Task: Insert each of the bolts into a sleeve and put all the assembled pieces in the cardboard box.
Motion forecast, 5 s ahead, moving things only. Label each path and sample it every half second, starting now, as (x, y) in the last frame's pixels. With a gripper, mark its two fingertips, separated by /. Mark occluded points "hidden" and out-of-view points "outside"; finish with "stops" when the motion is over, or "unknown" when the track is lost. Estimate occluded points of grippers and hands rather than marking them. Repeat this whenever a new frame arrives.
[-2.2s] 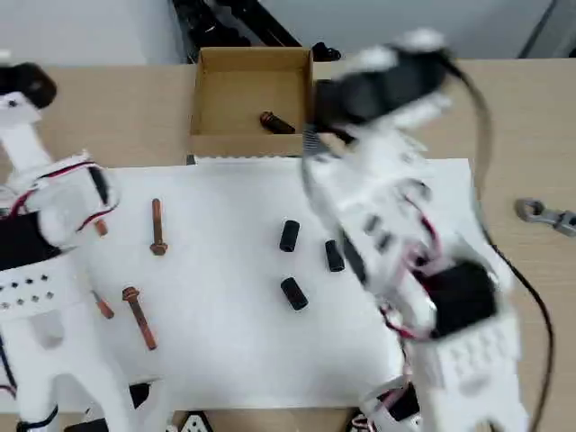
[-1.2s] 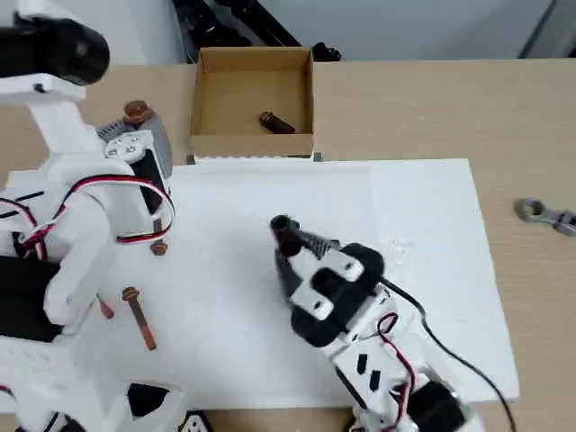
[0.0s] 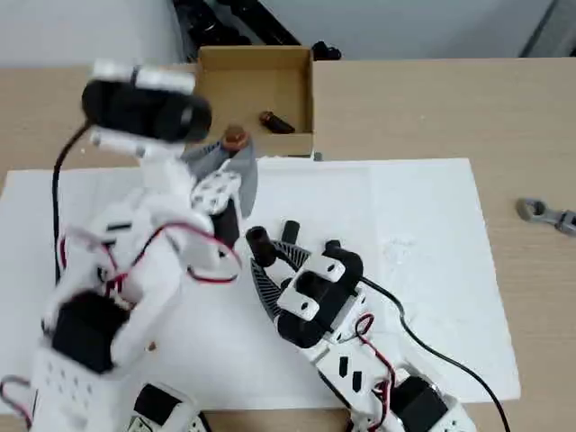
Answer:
copper bolt: (239, 164) (216, 179) (252, 188) (252, 188) (255, 189) (259, 192) (265, 196) (267, 205) (265, 211) hidden hidden
black sleeve: (261, 246) (261, 248) (261, 250) (261, 250) (266, 246) (272, 241) (274, 242) (275, 243) (275, 242) hidden hidden
left gripper: (227, 144)/(248, 141) (197, 158)/(219, 156) (235, 165)/(258, 164) (235, 164)/(258, 163) (237, 165)/(261, 164) (241, 167)/(264, 166) (248, 171)/(271, 171) (250, 181)/(276, 183) (245, 194)/(292, 204) (169, 192)/(198, 197) (93, 189)/(104, 189)
right gripper: (253, 261)/(272, 243) (253, 263)/(273, 245) (252, 265)/(273, 246) (252, 265)/(273, 246) (257, 261)/(278, 242) (263, 257)/(284, 238) (264, 258)/(285, 238) (265, 260)/(286, 238) (265, 260)/(287, 238) (270, 226)/(290, 208) (274, 192)/(293, 179)

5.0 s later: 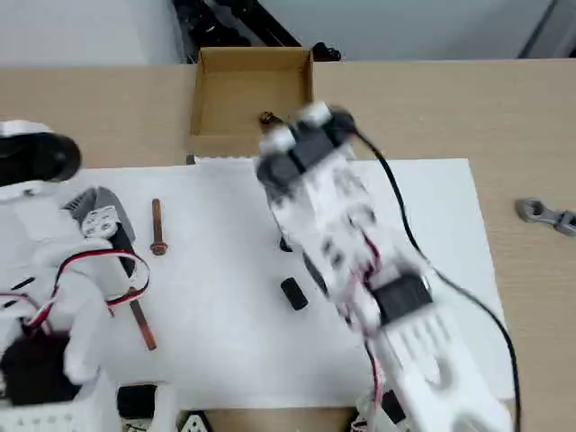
copper bolt: (90, 293) (90, 293) hidden hidden hidden (90, 293) (91, 292) (92, 289) (71, 274) (46, 257) (44, 253)
left gripper: (93, 189)/(104, 189) (88, 214)/(102, 213) (95, 224)/(109, 222) (80, 241)/(97, 239) (66, 258)/(86, 255) (57, 276)/(79, 271) (67, 287)/(89, 280) (75, 287)/(93, 279) (55, 270)/(71, 261) (30, 250)/(46, 240) (28, 243)/(44, 234)
right gripper: (274, 192)/(293, 179) (267, 97)/(285, 92) (274, 118)/(296, 110) (299, 140)/(321, 133) (324, 162)/(346, 157) (349, 183)/(371, 179) (359, 190)/(381, 185) (359, 190)/(380, 186) (358, 197)/(381, 192) (370, 234)/(395, 229) (386, 272)/(411, 268)

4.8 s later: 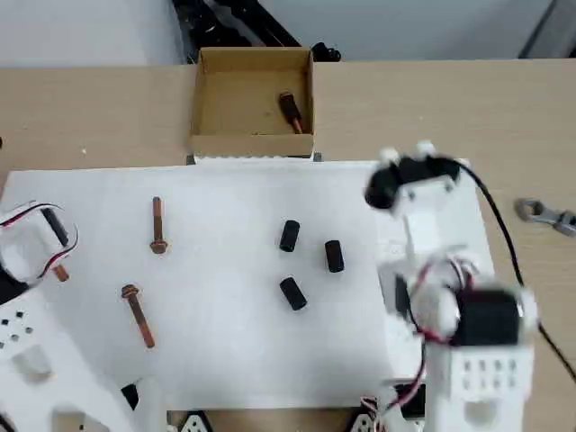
copper bolt: (42, 255) (48, 251) (53, 256) (54, 256) (54, 257) (54, 257) (53, 255) (49, 244) (43, 231) (98, 204) (169, 174)
left gripper: (26, 246)/(42, 237) (31, 239)/(47, 230) (35, 240)/(51, 230) (36, 240)/(52, 230) (36, 240)/(52, 230) (36, 240)/(52, 230) (35, 239)/(51, 229) (30, 228)/(48, 219) (25, 216)/(43, 206) (81, 190)/(101, 182) (154, 160)/(174, 155)
right gripper: (389, 279)/(414, 275) (383, 261)/(408, 257) (322, 257)/(349, 246) (321, 266)/(348, 253) (320, 267)/(348, 254) (320, 266)/(348, 255) (322, 263)/(343, 255) (346, 261)/(365, 254) (374, 260)/(395, 254) (342, 253)/(363, 244) (294, 244)/(316, 231)

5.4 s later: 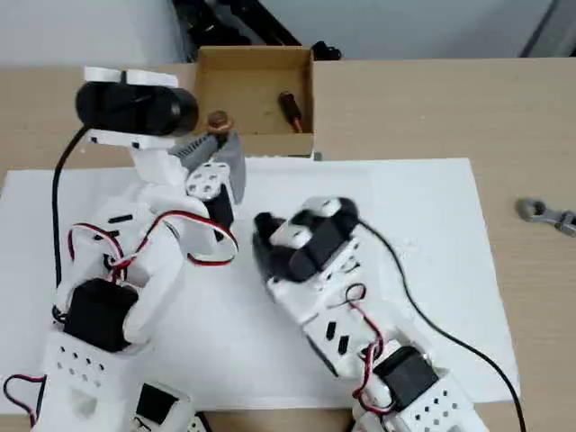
copper bolt: (225, 149) (221, 162) (218, 174) (236, 185) (252, 190) (255, 192) (256, 192) (261, 189) (251, 180) (254, 173) (259, 175)
black sleeve: (268, 231) (274, 227) (280, 222) (281, 224) (277, 229) stops
left gripper: (212, 137)/(233, 134) (204, 149)/(227, 146) (196, 161)/(221, 157) (214, 170)/(242, 168) (230, 174)/(258, 172) (231, 176)/(260, 173) (234, 175)/(260, 173) (244, 170)/(265, 170) (236, 163)/(256, 162) (240, 156)/(260, 156) (245, 158)/(264, 158)
right gripper: (256, 237)/(278, 221) (260, 231)/(282, 215) (264, 225)/(286, 208) (265, 227)/(288, 210) (263, 234)/(284, 214) (261, 238)/(281, 216) stops

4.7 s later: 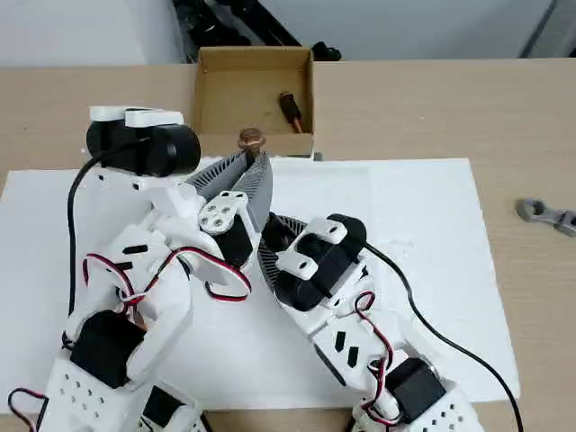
copper bolt: (257, 171) (260, 177) (263, 176) (257, 170) (262, 174) (262, 182) (259, 199) (271, 236) (287, 238) hidden hidden
left gripper: (245, 153)/(264, 154) (247, 159)/(266, 159) (251, 158)/(270, 158) (244, 152)/(263, 152) (249, 154)/(267, 155) (249, 164)/(267, 165) (243, 183)/(262, 183) (238, 209)/(278, 218) (167, 215)/(196, 223) (90, 203)/(101, 203) (113, 195)/(124, 195)
right gripper: (259, 238)/(280, 217) (261, 239)/(281, 217) (262, 240)/(282, 218) (259, 237)/(279, 217) (261, 240)/(281, 217) (261, 242)/(281, 218) (259, 244)/(278, 220) (260, 243)/(280, 219) (278, 212)/(300, 197) (282, 157)/(302, 148) (263, 102)/(283, 95)

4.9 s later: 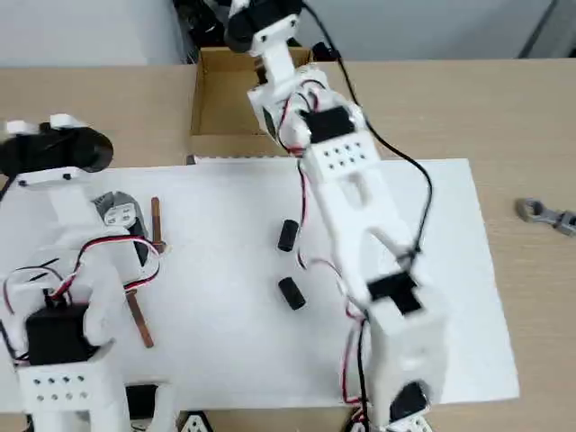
left gripper: (112, 193)/(122, 193) (117, 201)/(130, 200) (86, 212)/(104, 209) (82, 232)/(101, 229) (77, 252)/(99, 250) (72, 273)/(97, 270) (85, 302)/(110, 300) (108, 318)/(137, 314) (105, 313)/(139, 311) (120, 313)/(147, 312) (127, 310)/(144, 310)
right gripper: (262, 97)/(281, 91) (269, 119)/(290, 111) (270, 120)/(298, 111) (306, 160)/(333, 153) (341, 200)/(367, 195) (377, 239)/(402, 237) (391, 253)/(417, 251) stops

